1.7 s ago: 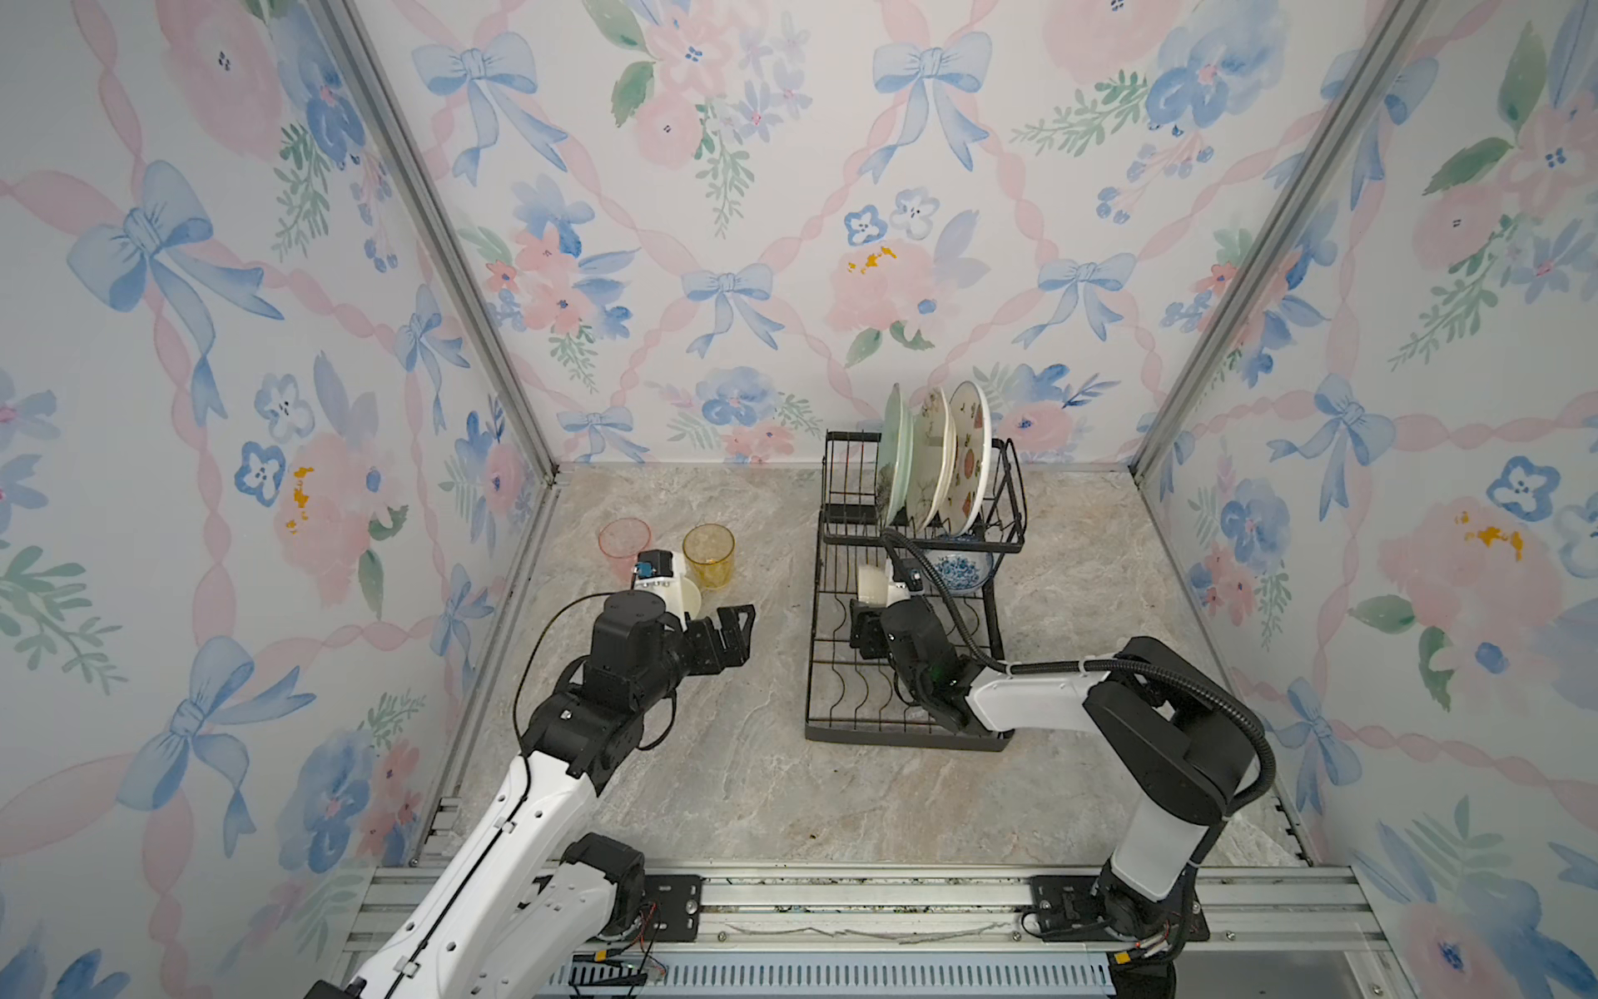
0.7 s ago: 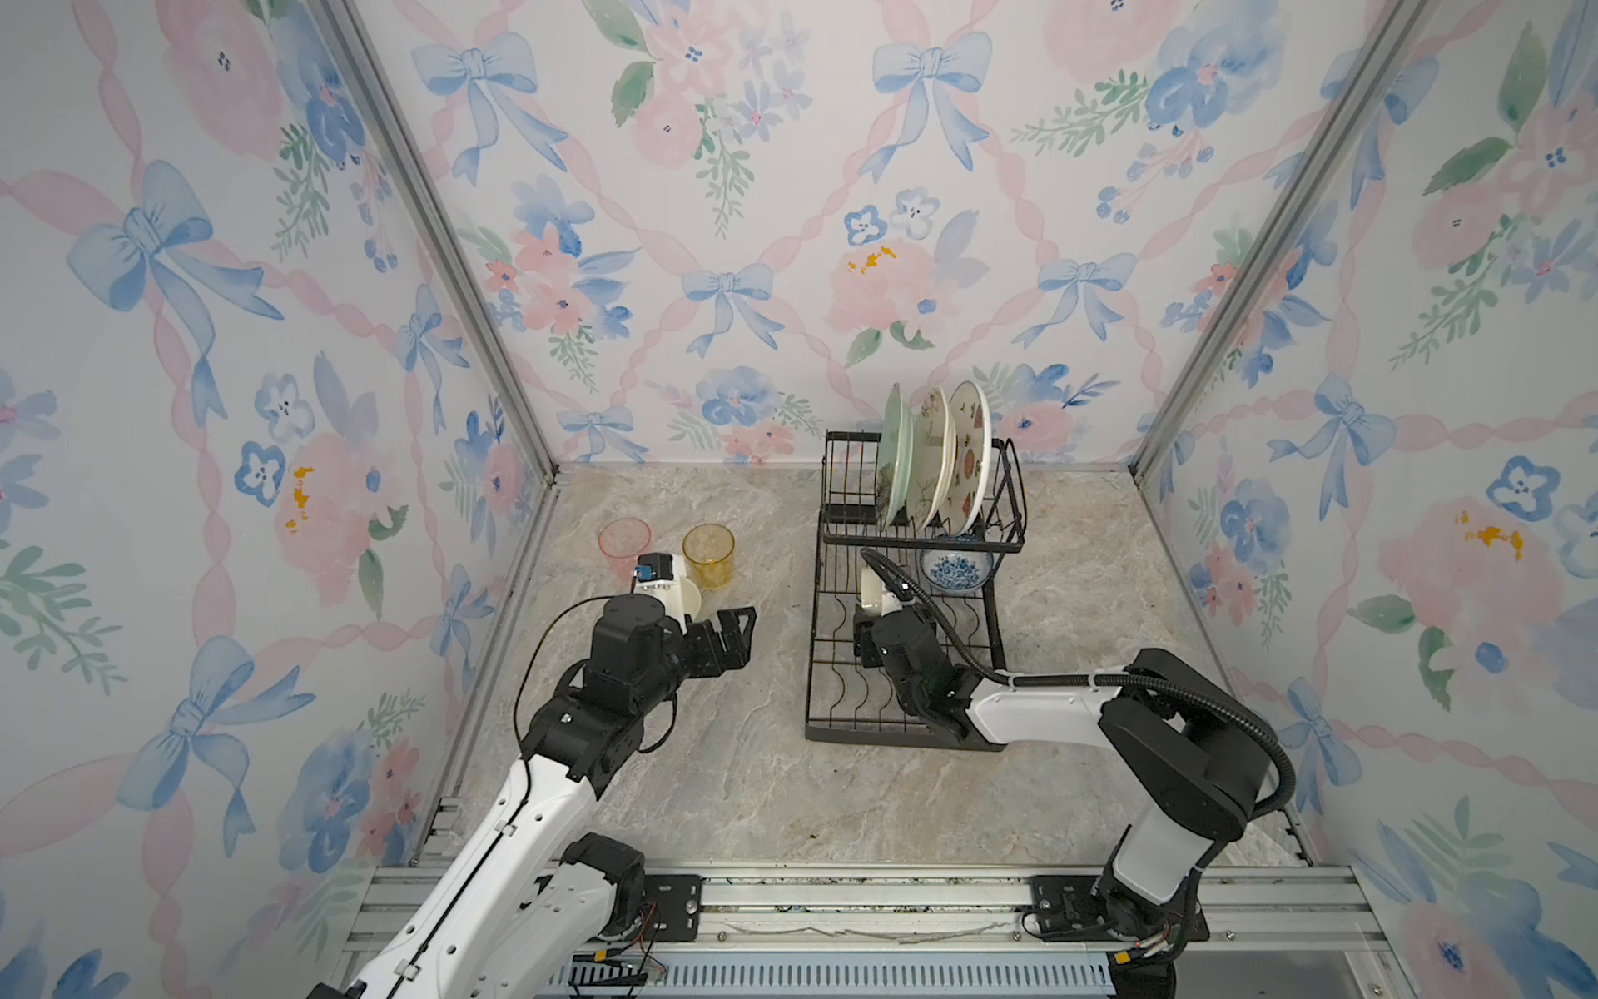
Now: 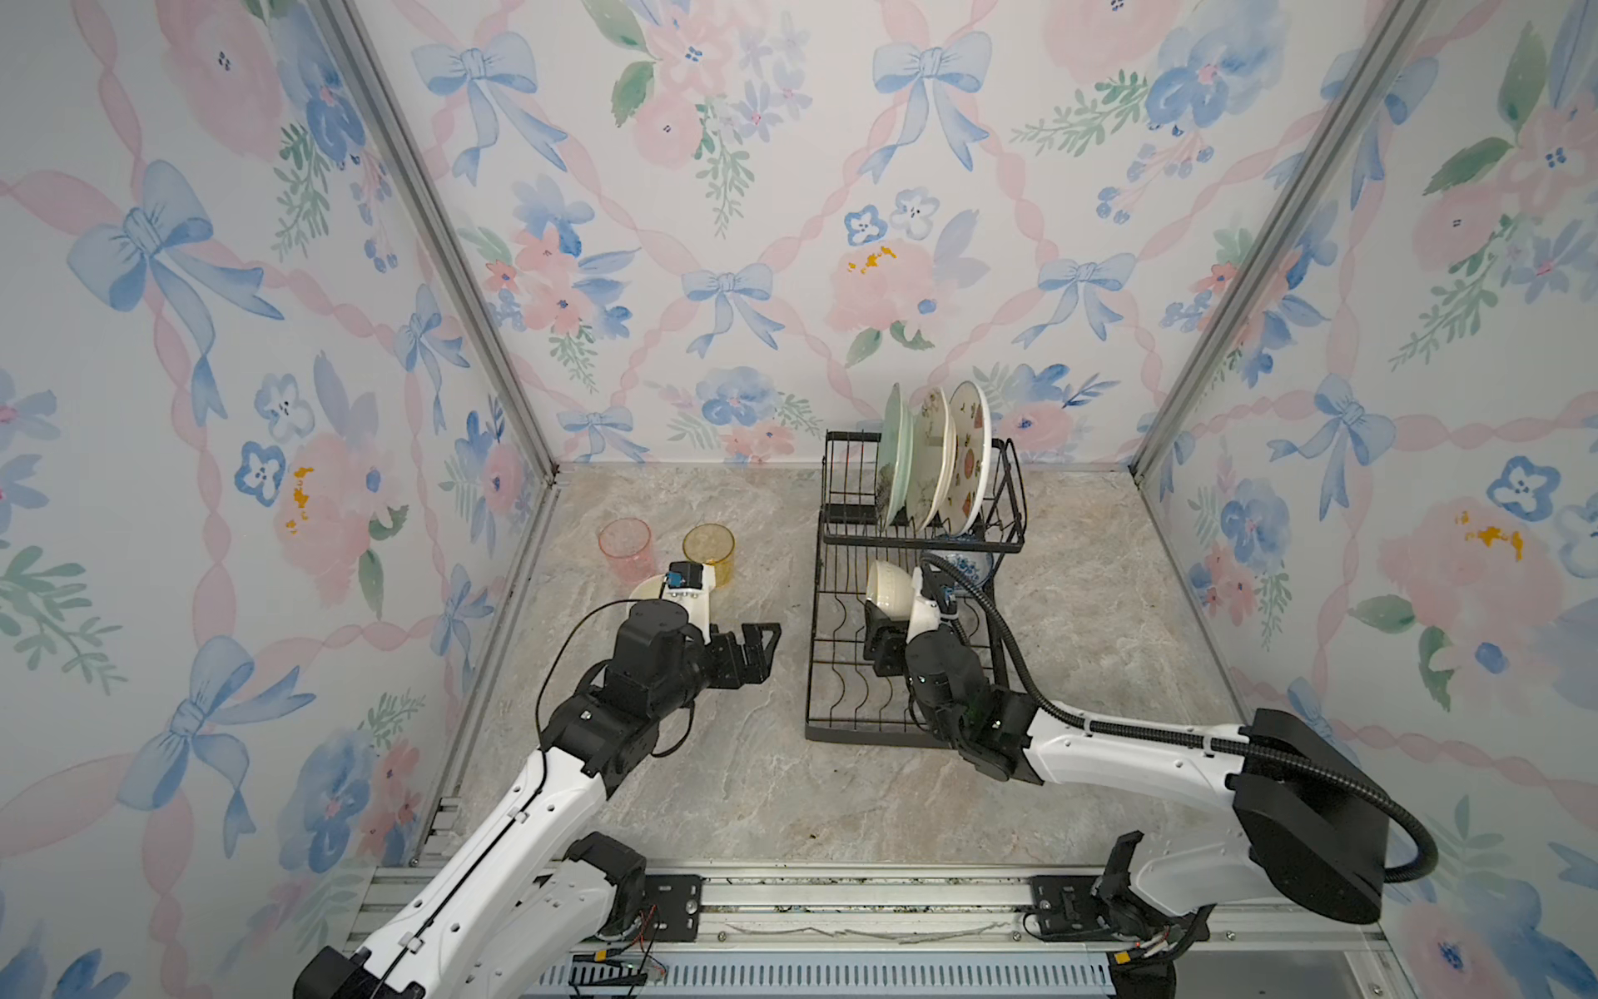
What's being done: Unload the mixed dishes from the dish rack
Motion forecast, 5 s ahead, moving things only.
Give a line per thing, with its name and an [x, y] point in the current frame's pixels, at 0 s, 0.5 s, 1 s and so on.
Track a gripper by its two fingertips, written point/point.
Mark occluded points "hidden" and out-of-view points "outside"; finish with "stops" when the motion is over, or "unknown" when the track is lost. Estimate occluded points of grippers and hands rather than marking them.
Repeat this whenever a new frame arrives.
cream bowl: [891, 592] [879, 614] [866, 632] [860, 639] [854, 644] [859, 644] [832, 628] [798, 610] [714, 587] [668, 574] [664, 586]
robot's left gripper: [719, 630]/[778, 630] [755, 628]/[812, 628] [784, 630]/[835, 633] [803, 636]/[837, 637] [825, 633]/[837, 633] [830, 641]/[833, 641] [810, 630]/[813, 630] [774, 615]/[777, 615] [680, 599]/[682, 598] [636, 589]/[639, 588] [626, 600]/[628, 599]
robot's right gripper: [867, 604]/[913, 603] [871, 631]/[913, 632] [862, 636]/[897, 637] [857, 644]/[888, 643] [851, 653]/[883, 651] [859, 647]/[891, 648] [840, 660]/[885, 655] [840, 656]/[888, 646] [856, 660]/[909, 644] [908, 660]/[960, 645] [920, 667]/[975, 653]

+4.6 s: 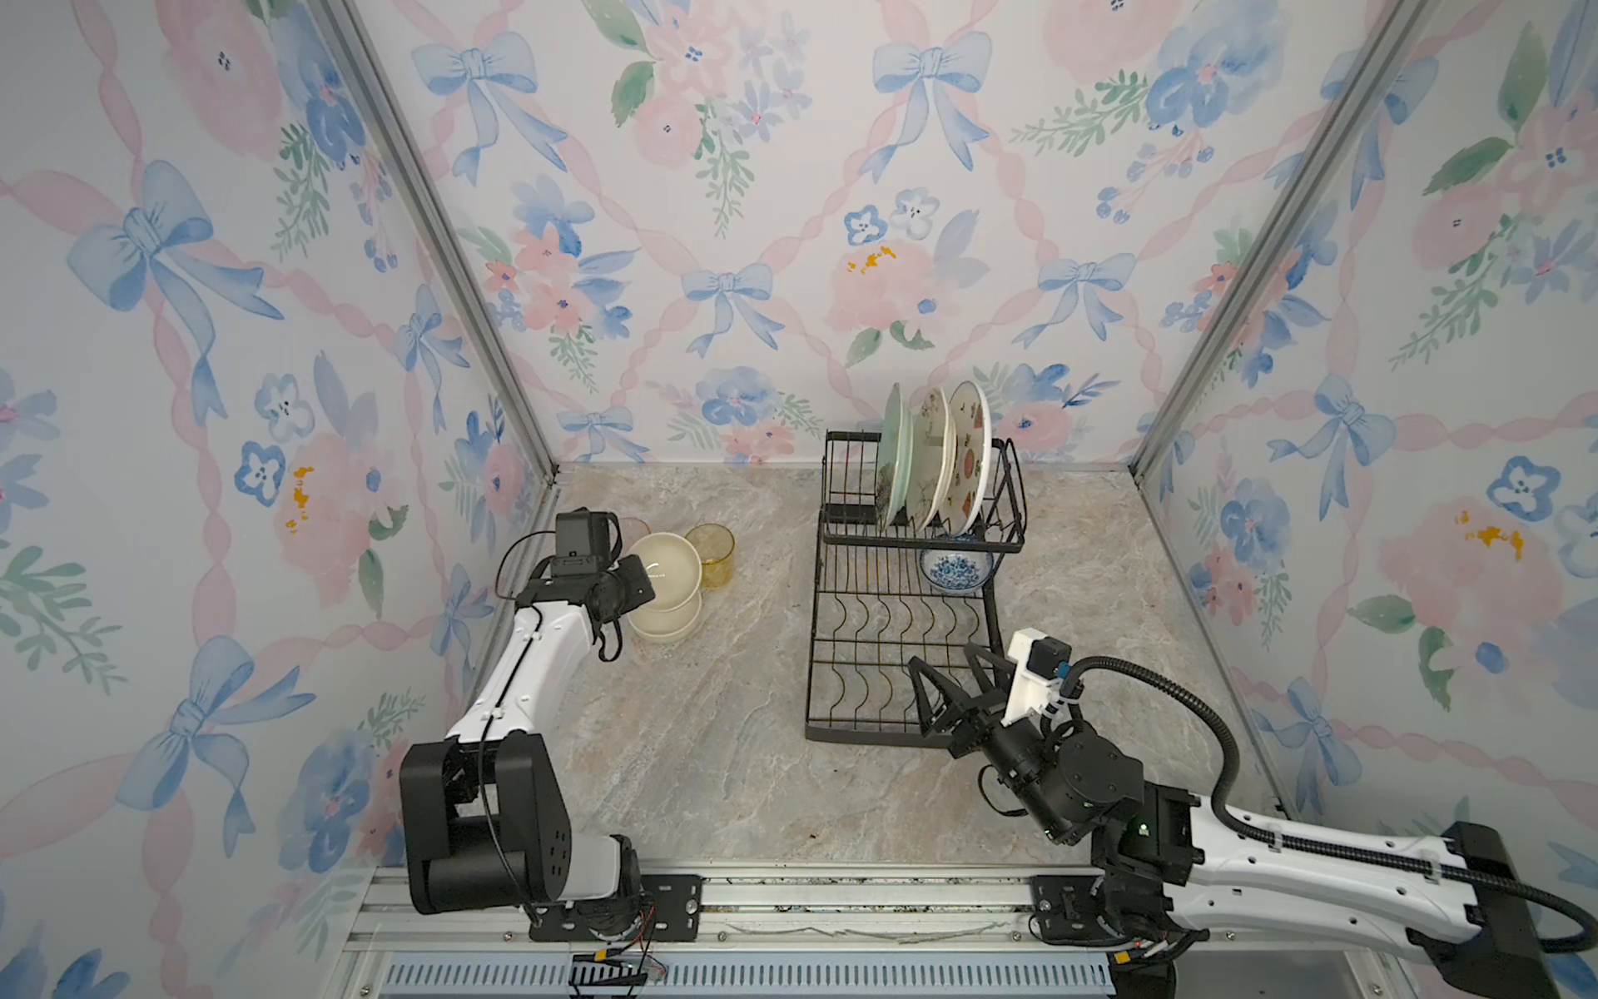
robot's left gripper: [628, 588]/[631, 587] [627, 608]/[630, 607] [618, 604]/[640, 596] [658, 567]/[713, 559] [723, 582]/[788, 585] [709, 592]/[774, 597] [709, 597]/[773, 602] stops
robot's right gripper: [913, 662]/[965, 647] [922, 668]/[977, 654] [923, 672]/[979, 658] [1002, 645]/[1062, 647] [977, 656]/[1048, 641] [950, 676]/[998, 625] [940, 679]/[969, 619] [943, 660]/[963, 603] [935, 630]/[949, 585] [933, 615]/[943, 572] [940, 611]/[948, 570]

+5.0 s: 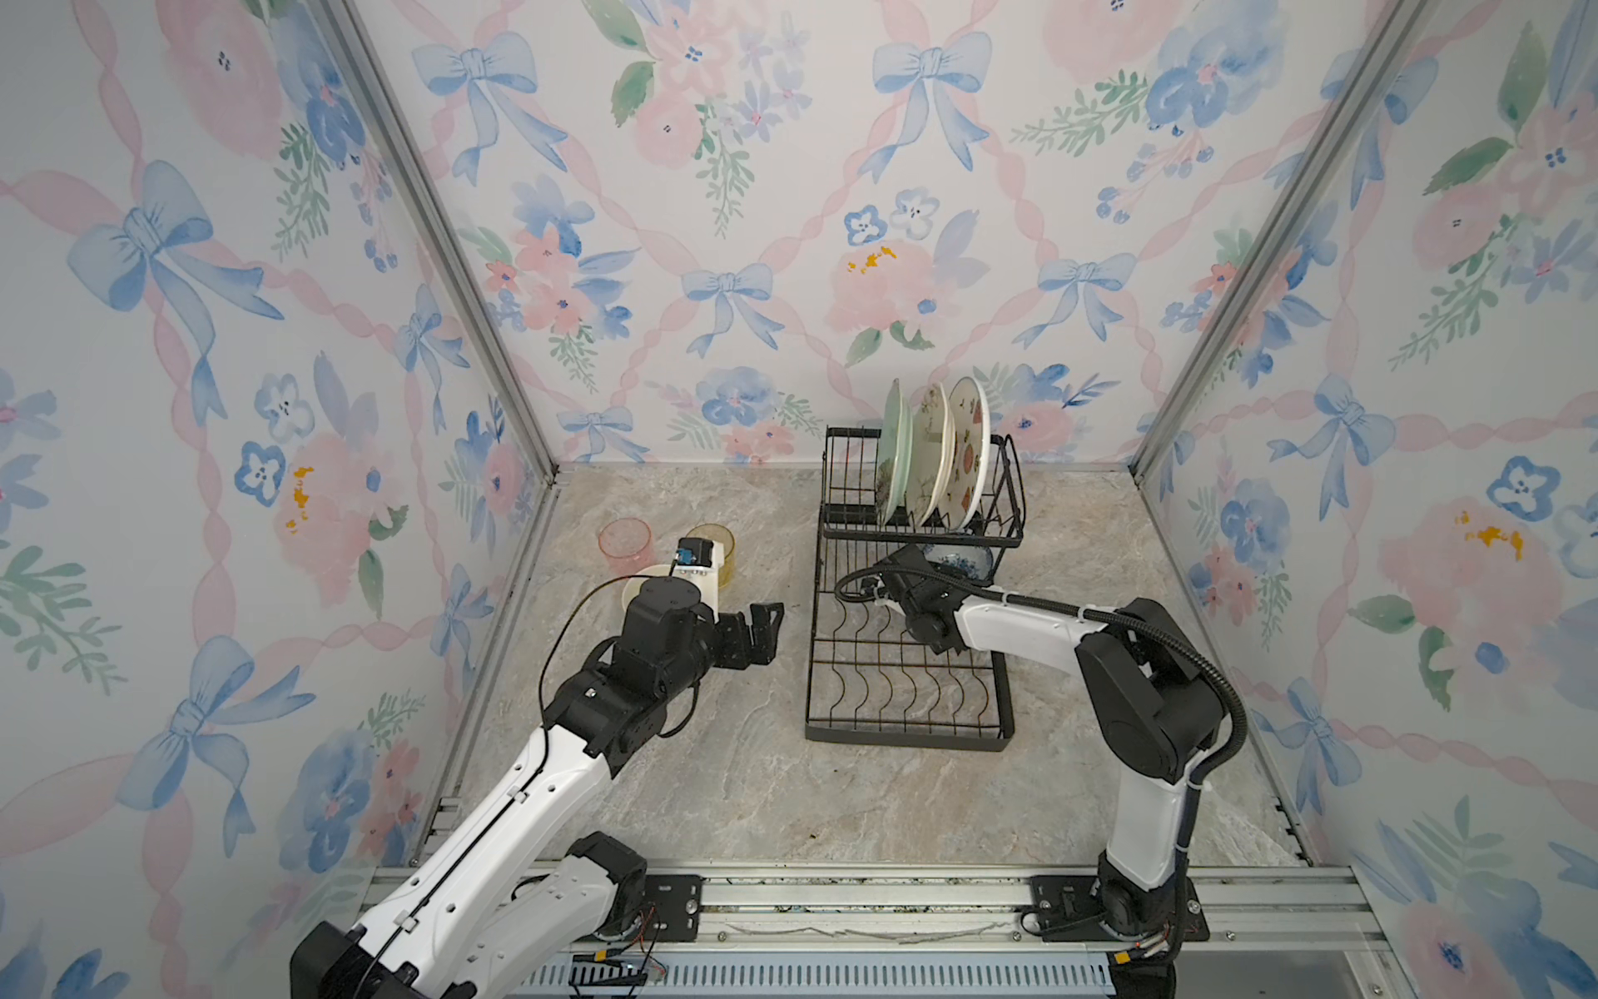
blue and white patterned bowl: [959, 557] [959, 557] [957, 557] [952, 561] [944, 567] [937, 591] [905, 622] [836, 627] hidden hidden [762, 652]
robot's left gripper: [718, 605]/[781, 609] [719, 606]/[782, 609] [719, 606]/[782, 609] [719, 606]/[782, 609] [717, 603]/[780, 607] [708, 598]/[773, 602] [669, 599]/[736, 589] [599, 599]/[670, 576] [553, 604]/[628, 572] stops
robot's right gripper: [940, 611]/[948, 570] [943, 605]/[948, 577] [947, 595]/[950, 584] [939, 597]/[940, 591] [926, 596]/[928, 590] [918, 630]/[921, 624] [883, 671]/[887, 666] [791, 664]/[797, 659] [733, 629]/[737, 626] [729, 636]/[734, 633] [740, 672]/[747, 668]

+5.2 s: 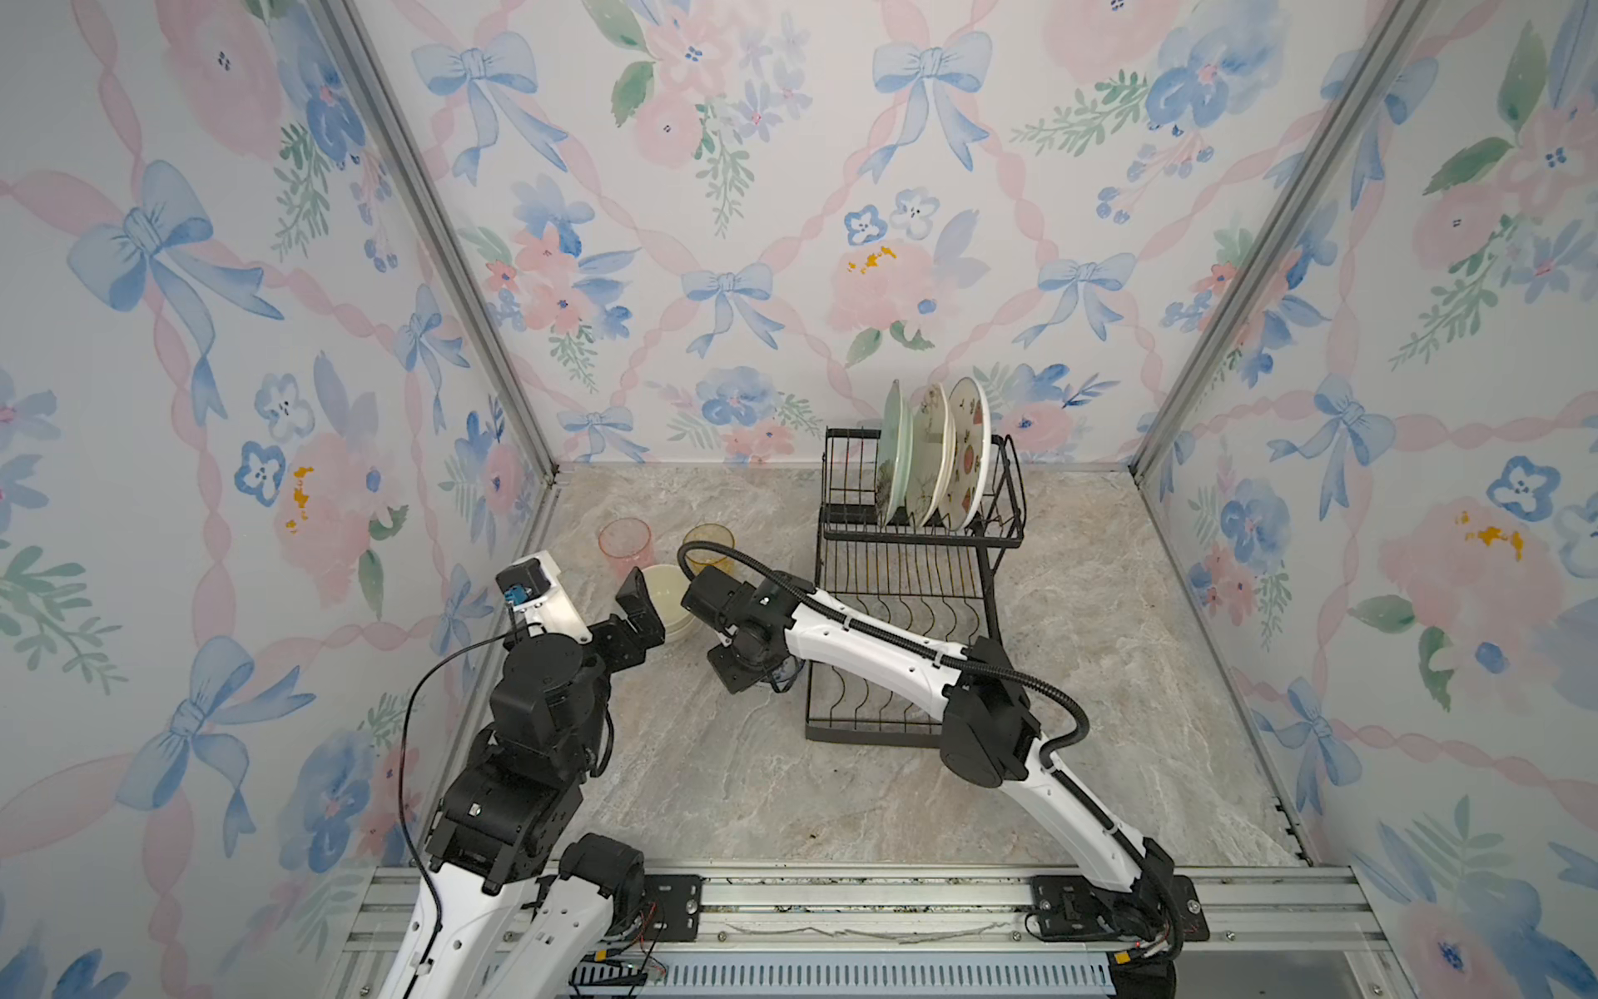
blue and white patterned bowl: [762, 652] [758, 654] [756, 654] [756, 654] [756, 654] [761, 654] [768, 650] [773, 644] [759, 629] [731, 604] [692, 580]
robot's left gripper: [561, 597]/[639, 572] [554, 595]/[633, 570] [597, 607]/[674, 592] [671, 641]/[732, 636] [706, 648]/[749, 647] [719, 645]/[743, 645] [738, 641]/[752, 642] [737, 647]/[743, 647] [736, 635]/[739, 635] [696, 610]/[698, 610] [654, 591]/[657, 590]
robot's right gripper: [735, 672]/[749, 663] [718, 677]/[757, 654] [785, 631]/[835, 612] [885, 657]/[936, 634] [877, 665]/[925, 630] [889, 663]/[937, 632] [900, 657]/[948, 628] [893, 660]/[940, 633] [884, 655]/[931, 630] [893, 653]/[940, 628] [903, 653]/[950, 629]

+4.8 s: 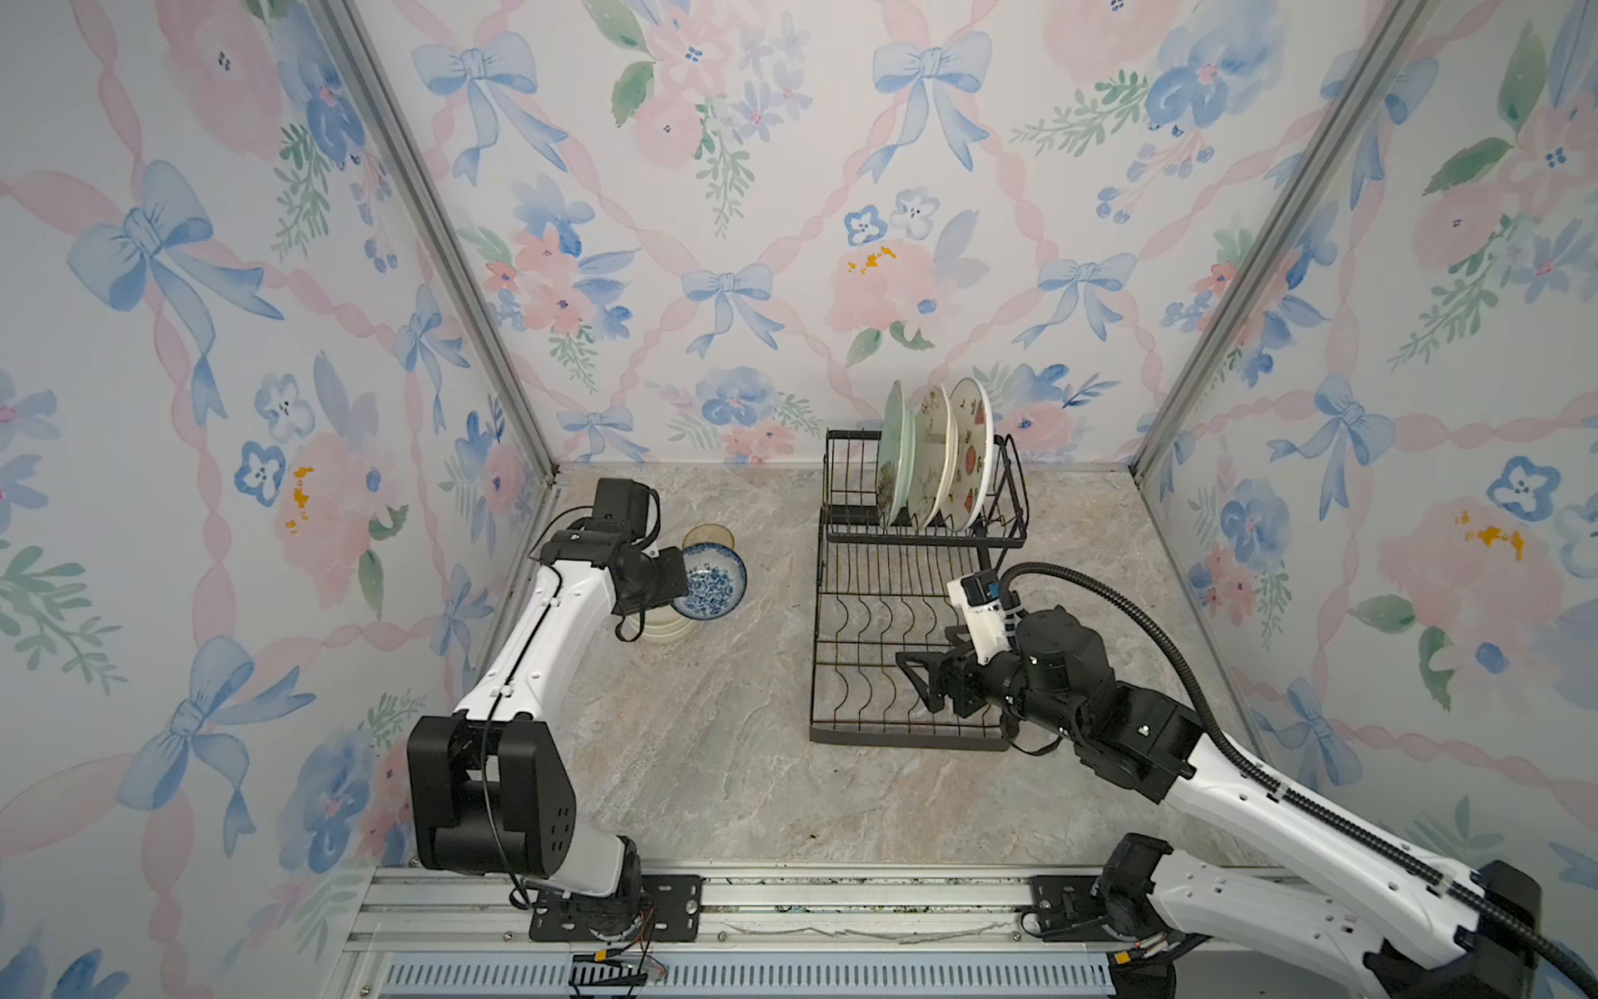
blue and white patterned bowl: [707, 582] [662, 577] [657, 584] [657, 587] [657, 589] hidden [657, 589] stops
robot's left gripper: [670, 591]/[673, 591] [627, 592]/[630, 591] [626, 602]/[628, 601] [614, 607]/[640, 596] [636, 567]/[699, 548] [766, 529]/[836, 526] [806, 509]/[880, 513] [843, 487]/[901, 492] [875, 480]/[920, 487] [892, 478]/[918, 483] [891, 472]/[911, 475]
robot's right gripper: [899, 656]/[946, 631] [910, 656]/[958, 633] [919, 654]/[967, 633] [920, 653]/[968, 632] [918, 653]/[969, 633] [957, 649]/[1015, 634] [972, 655]/[1032, 645] [994, 667]/[1051, 663] [998, 677]/[1055, 676] stops

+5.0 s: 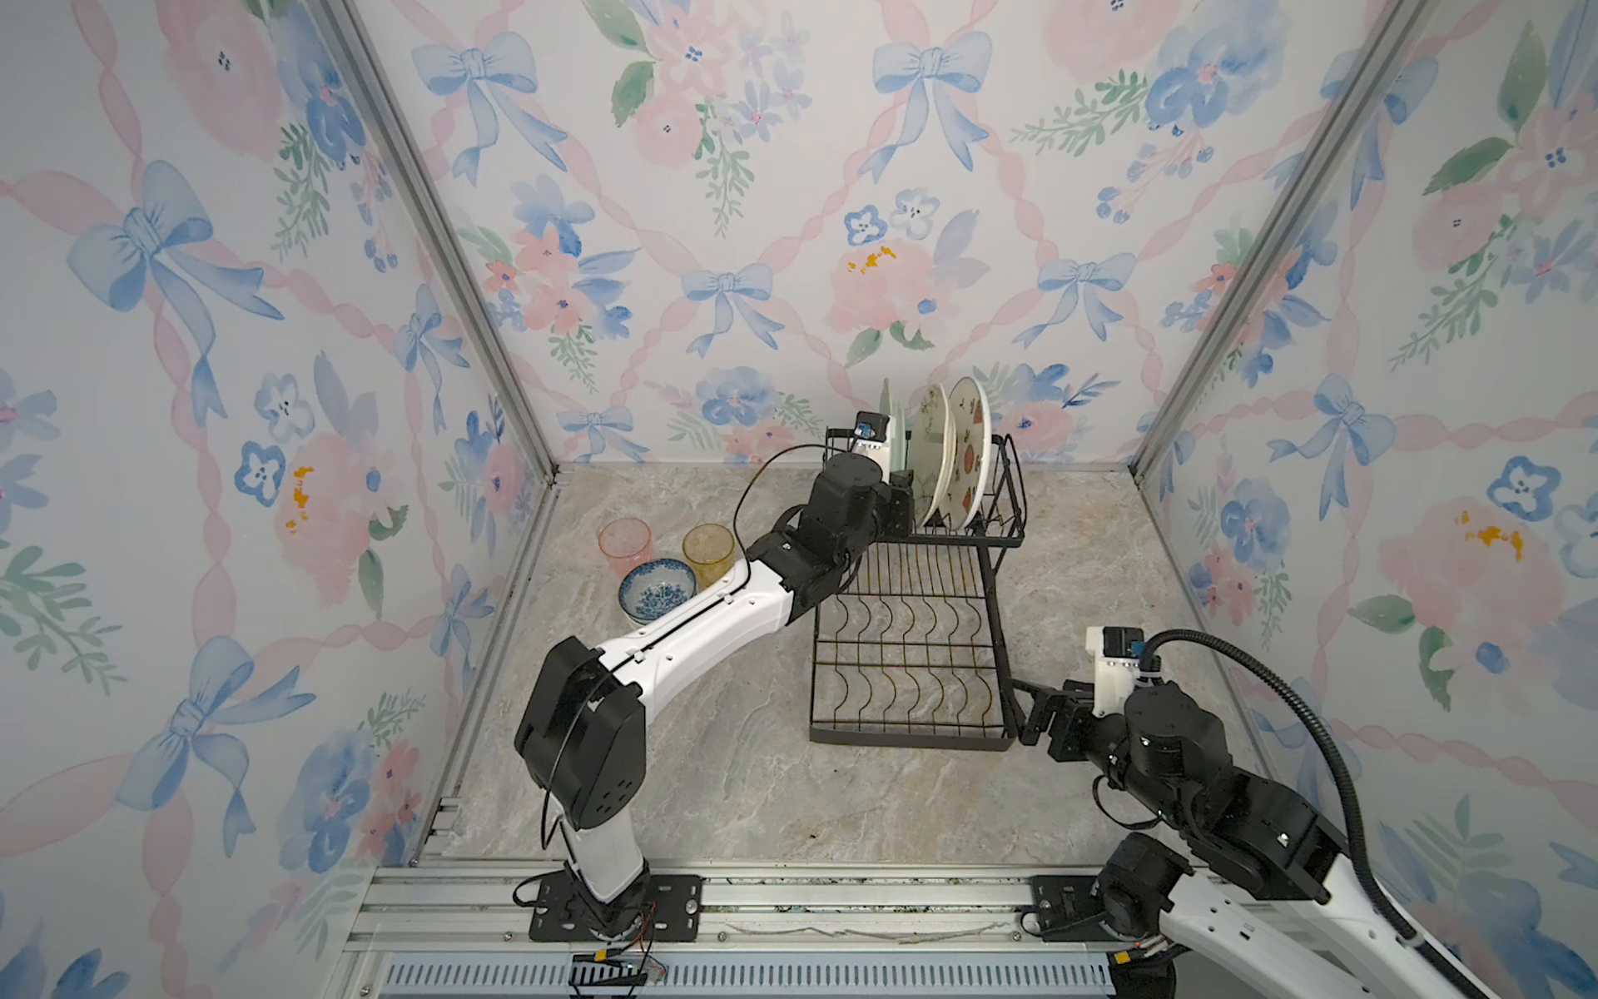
pale green plate: [891, 450] [889, 445] [892, 442] [896, 440] [899, 436] [900, 421] [874, 423] [825, 462] [812, 523] [837, 579] [871, 612]
robot's left gripper: [891, 470]/[911, 474] [896, 461]/[905, 463] [895, 460]/[904, 462] [897, 461]/[906, 463] [899, 458]/[908, 461] [907, 433]/[916, 436] [885, 443]/[895, 447] [826, 500]/[836, 504] [804, 562]/[813, 568] [818, 616]/[826, 623] [854, 652]/[861, 659]
robot's right gripper: [1004, 682]/[1063, 684] [1002, 683]/[1060, 687] [1003, 685]/[1061, 689] [1000, 684]/[1058, 689] [1002, 684]/[1059, 689] [1002, 684]/[1059, 689] [999, 685]/[1057, 690] [992, 671]/[1051, 676] [993, 656]/[1051, 664] [995, 639]/[1046, 656] [991, 635]/[1038, 659]

